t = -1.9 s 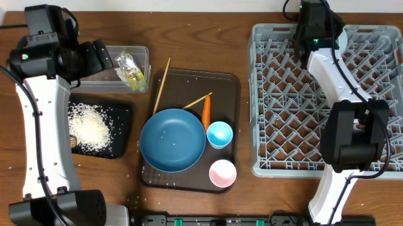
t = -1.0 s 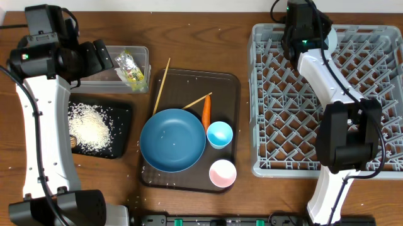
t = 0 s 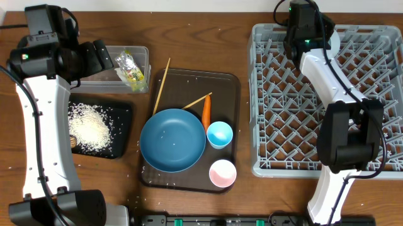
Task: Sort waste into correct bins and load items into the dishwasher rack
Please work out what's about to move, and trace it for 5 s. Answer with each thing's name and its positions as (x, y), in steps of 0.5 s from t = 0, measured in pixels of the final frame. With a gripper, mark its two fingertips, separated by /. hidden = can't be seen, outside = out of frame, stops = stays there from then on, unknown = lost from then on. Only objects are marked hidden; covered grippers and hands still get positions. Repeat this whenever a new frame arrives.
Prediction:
robot's right gripper: (332, 26)/(332, 26) (333, 26)/(333, 26) (330, 31)/(330, 31) (328, 30)/(328, 30) (335, 20)/(335, 20) (330, 27)/(330, 27) (326, 30)/(326, 30) (324, 30)/(324, 30) (326, 28)/(326, 28) (320, 30)/(320, 30) (297, 39)/(295, 27)

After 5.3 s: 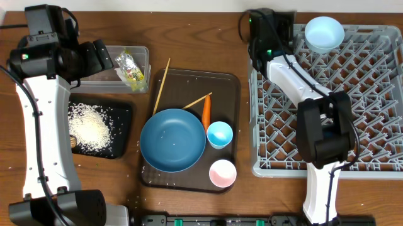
robot's right gripper: (294, 32)/(297, 7) (327, 13)/(342, 5) (328, 13)/(345, 6) (301, 3)/(320, 1) outside (345, 21)/(379, 30) (355, 22)/(374, 31) (337, 42)/(345, 47) (341, 44)/(341, 44) (335, 44)/(343, 49) (338, 42)/(341, 45)

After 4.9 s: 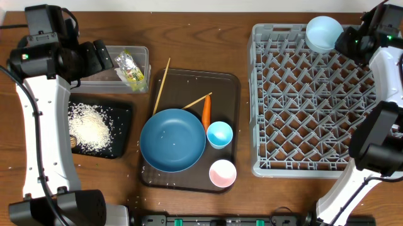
light blue bowl: (324, 35) (324, 35) (323, 34) (329, 31) (338, 30) (353, 39) hidden hidden hidden (373, 29) (370, 35)
robot's right gripper: (339, 41)/(342, 43) (337, 39)/(343, 43) (338, 41)/(338, 42) (338, 42)/(338, 42) (360, 34)/(360, 34) (380, 45)/(380, 45) (394, 27)/(394, 27) outside outside (378, 12)/(378, 12) (369, 17)/(369, 17)

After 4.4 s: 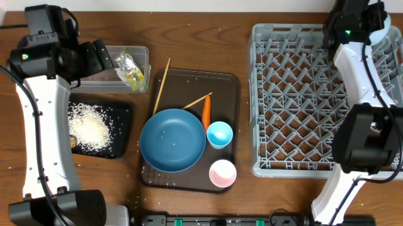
light blue bowl: (373, 28) (371, 34) (368, 40) (366, 46) (362, 46) (354, 43) (349, 41) (349, 41) (349, 41) (336, 60) (333, 68)
robot's right gripper: (384, 12)/(384, 12) (369, 17)/(369, 17) (367, 23)/(367, 23) (374, 30)/(374, 30) (372, 30)/(372, 30) (348, 26)/(348, 26) (306, 37)/(314, 28) (317, 41)/(334, 41) (353, 18)/(367, 23) (366, 28)/(376, 36) (345, 33)/(353, 38)

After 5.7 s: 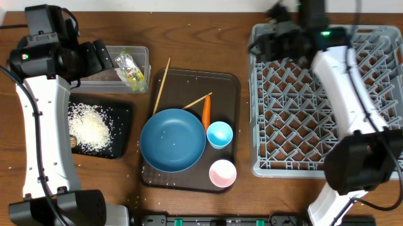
dark blue plate: (173, 140) (173, 140) (173, 138) (182, 123) (185, 119) (186, 121) (186, 123) (186, 120) (186, 119) (185, 123) (186, 126)
light blue cup: (220, 135) (220, 135) (220, 135) (224, 137) (225, 137) (226, 138) (227, 138) (225, 139) (225, 139) (228, 139) (230, 145)
orange carrot: (207, 114) (207, 114) (207, 114) (216, 112) (218, 112) (218, 112) (219, 113) stops
wooden chopstick: (181, 109) (181, 109) (181, 109) (179, 101) stops
robot's right gripper: (248, 50)/(261, 47) (187, 98)/(196, 89) (180, 119)/(186, 112) (193, 110)/(202, 99) (197, 100)/(207, 89) (204, 105)/(211, 99) (204, 106)/(204, 106) (210, 80)/(210, 80) (213, 81)/(222, 76) (198, 114)/(209, 107) (206, 115)/(206, 115)

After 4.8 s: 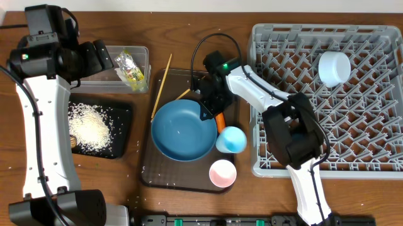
dark blue plate: (184, 130) (188, 119) (193, 90) (220, 70) (263, 58) (286, 67) (309, 75) (332, 84) (347, 78) (362, 72) (377, 66)
light blue cup: (231, 140) (228, 152) stops
robot's right gripper: (203, 117)/(203, 117) (208, 107)/(208, 107) (218, 77)/(218, 77) (251, 63)/(251, 63) (299, 58)/(299, 58) (329, 69)/(329, 69) (359, 84)/(359, 84) (382, 89)/(382, 89) (392, 90)/(392, 90) (395, 85)/(395, 85) outside

